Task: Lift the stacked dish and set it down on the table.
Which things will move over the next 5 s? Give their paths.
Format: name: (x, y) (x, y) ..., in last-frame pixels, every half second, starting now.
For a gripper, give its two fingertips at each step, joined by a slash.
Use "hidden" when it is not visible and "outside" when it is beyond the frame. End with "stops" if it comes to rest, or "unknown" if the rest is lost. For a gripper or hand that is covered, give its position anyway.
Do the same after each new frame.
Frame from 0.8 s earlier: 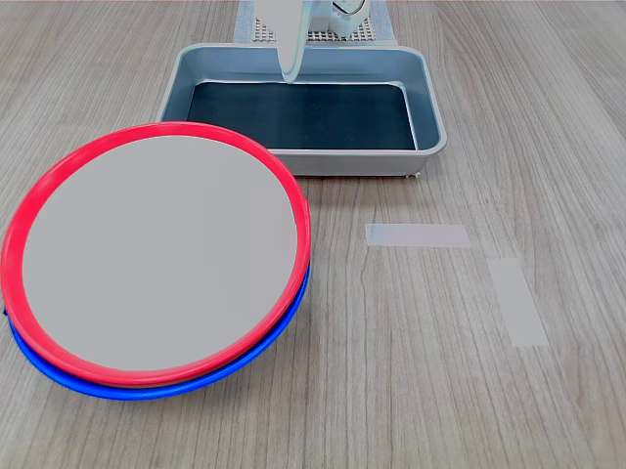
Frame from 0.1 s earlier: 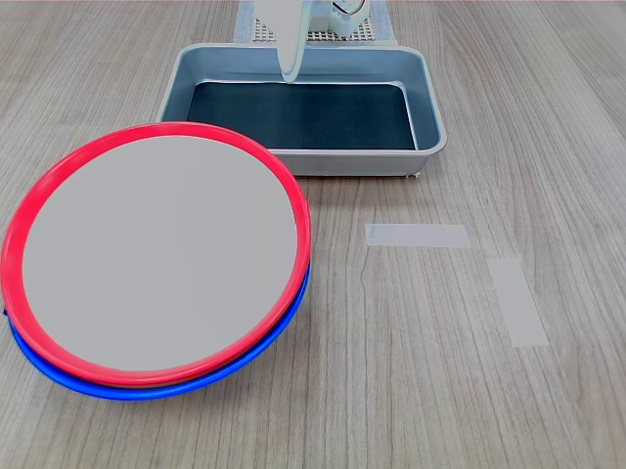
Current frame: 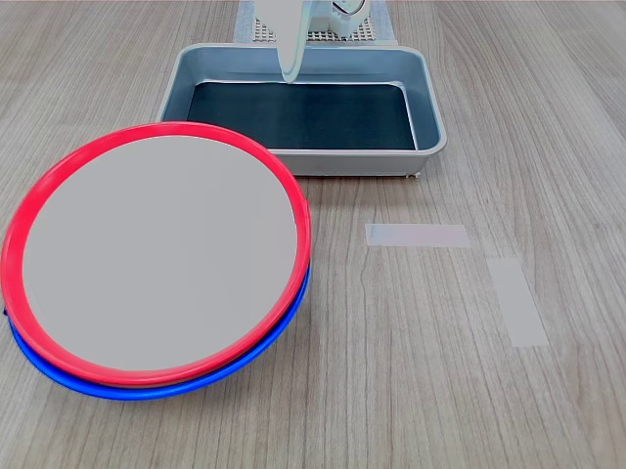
red-rimmed white dish: (156, 254) (156, 254) (156, 254) (156, 254) (152, 259) (150, 256) (198, 200) (406, 178) (488, 267) (480, 267) (473, 267)
white robot gripper: (288, 75)/(291, 81) (288, 75)/(291, 81) (271, 54)/(276, 63) (209, 119)/(221, 114) (164, 168)/(187, 147) (159, 181)/(176, 165) (200, 115)/(207, 110) (350, 83)/(347, 79) (419, 182)/(408, 172) (398, 151)/(388, 145) (377, 120)/(367, 119)

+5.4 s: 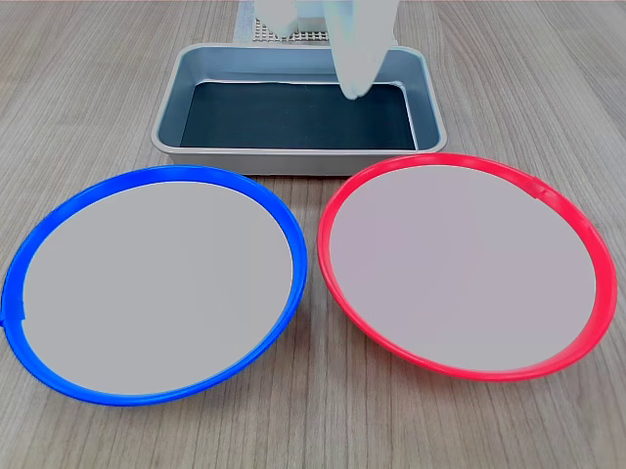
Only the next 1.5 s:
white robot gripper: (360, 95)/(351, 98) (294, 64)/(296, 71) (292, 73)/(294, 81) (293, 76)/(295, 83)

